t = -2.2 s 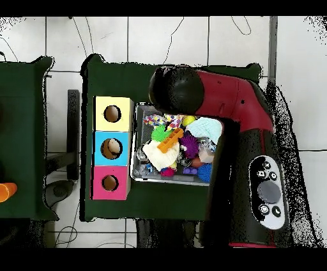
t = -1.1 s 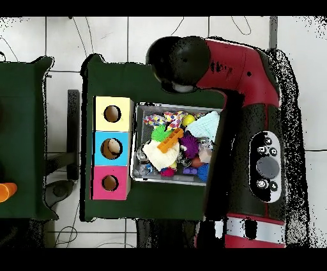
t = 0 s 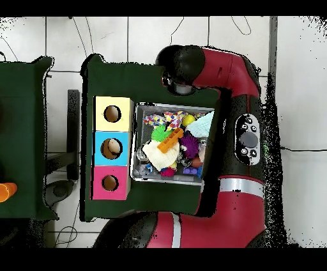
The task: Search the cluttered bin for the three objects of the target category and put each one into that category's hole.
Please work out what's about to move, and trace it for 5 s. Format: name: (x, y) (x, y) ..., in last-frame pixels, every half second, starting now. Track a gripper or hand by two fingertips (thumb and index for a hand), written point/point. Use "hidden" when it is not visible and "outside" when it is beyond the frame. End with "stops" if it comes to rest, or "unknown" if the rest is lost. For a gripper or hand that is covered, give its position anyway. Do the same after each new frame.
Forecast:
human hand: outside outside outside outside outside outside outside outside (7, 48)/(7, 54) (1, 66)/(2, 73) (1, 69)/(2, 76)
gripper: (176, 82)/(187, 82) (178, 91)/(189, 91) (180, 95)/(190, 95) (177, 102)/(188, 102) (175, 105)/(186, 105) (174, 107)/(184, 107) (169, 114)/(178, 114) (164, 119)/(174, 118) (166, 119)/(175, 118) (166, 119)/(175, 118) (170, 118)/(170, 118)

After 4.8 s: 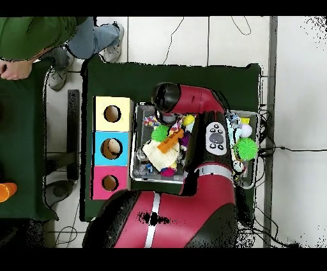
multicolored spotted cloth: (174, 122) (173, 122) (173, 122) (174, 123) (177, 122) (173, 116) (166, 113) (157, 112) (150, 111) (141, 110) (126, 112)
human hand: (1, 68)/(2, 75) (0, 69)/(2, 77) (0, 74)/(1, 80) (0, 77)/(1, 83) (0, 79)/(0, 85) (0, 86)/(0, 93) (0, 88)/(0, 95) (0, 89)/(0, 96) (0, 89)/(0, 96) (0, 91)/(1, 97) (0, 87)/(1, 93)
gripper: (166, 119)/(175, 118) (170, 118)/(170, 118) (170, 118)/(170, 118) (170, 119)/(170, 119) (174, 116)/(174, 116) (176, 105)/(176, 105) (162, 94)/(162, 94) (148, 86)/(148, 86) (142, 84)/(142, 84) (134, 86)/(134, 86) (122, 88)/(122, 88)

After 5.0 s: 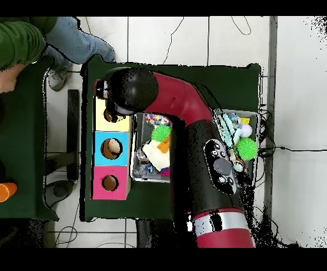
multicolored spotted cloth: (125, 112) (115, 114) (118, 116) (120, 118) (120, 119) (117, 121) (115, 123) (114, 123) (111, 123) stops
human hand: (0, 87)/(1, 93) outside outside outside outside outside outside outside (0, 136)/(1, 143) (0, 133)/(1, 139) (0, 133)/(1, 138)
gripper: (114, 91)/(114, 91) (108, 92)/(108, 92) (114, 98)/(114, 98) (117, 104)/(117, 104) (117, 109)/(117, 109) (113, 110)/(113, 110) (111, 112)/(111, 112) (111, 114)/(111, 114) (107, 116)/(107, 116) stops

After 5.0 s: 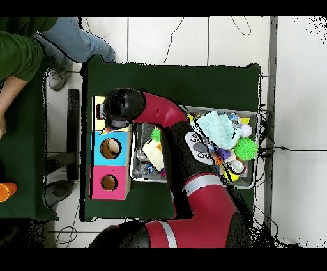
human hand: (0, 133)/(1, 138) (0, 139)/(1, 148) (0, 140)/(0, 148) outside (7, 190)/(3, 197) outside outside outside outside (0, 126)/(1, 135) (0, 110)/(0, 118)
gripper: (107, 115)/(107, 115) (106, 114)/(116, 115) (106, 114)/(116, 115) (106, 115)/(117, 115) (107, 114)/(117, 114) (106, 114)/(117, 114) (106, 114)/(116, 114) (106, 114)/(116, 114) (109, 114)/(112, 114) stops

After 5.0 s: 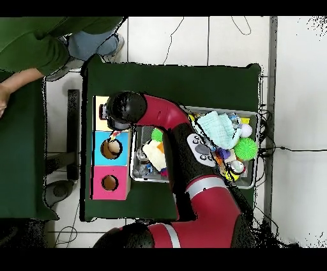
multicolored spotted cloth: (116, 125) (115, 125) (115, 124) (117, 124) (118, 124) (118, 123) (118, 123) (118, 123) (120, 125) stops
stack of colorful bowls and cups: hidden hidden (4, 82) (13, 34) (19, 17) hidden hidden hidden hidden hidden hidden
human hand: (0, 110)/(0, 118) (0, 105)/(1, 113) (3, 74)/(10, 85) (7, 29)/(21, 42) outside outside outside outside outside outside outside
gripper: (111, 114)/(111, 114) (106, 114)/(115, 114) (105, 114)/(116, 114) (105, 112)/(116, 112) (106, 98)/(118, 98) (102, 95)/(114, 94) (107, 103)/(118, 100) (117, 105)/(128, 102) (127, 106)/(138, 103) (127, 106)/(138, 105) (131, 109)/(131, 109)

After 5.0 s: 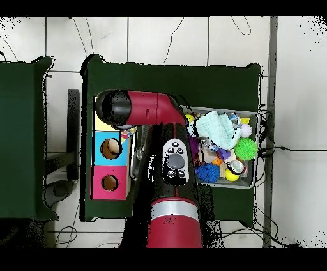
multicolored spotted cloth: (123, 126) (123, 126) (119, 126) (112, 125) (110, 126) (109, 127) (111, 126) (112, 125) stops
gripper: (131, 109)/(131, 109) (131, 109)/(131, 109) (124, 109)/(124, 109) (116, 107)/(116, 107) (108, 109)/(108, 109) (108, 112)/(108, 112) (107, 115)/(107, 115) (110, 114)/(110, 114) (119, 113)/(119, 113) (118, 115)/(119, 115) (113, 116)/(122, 114)

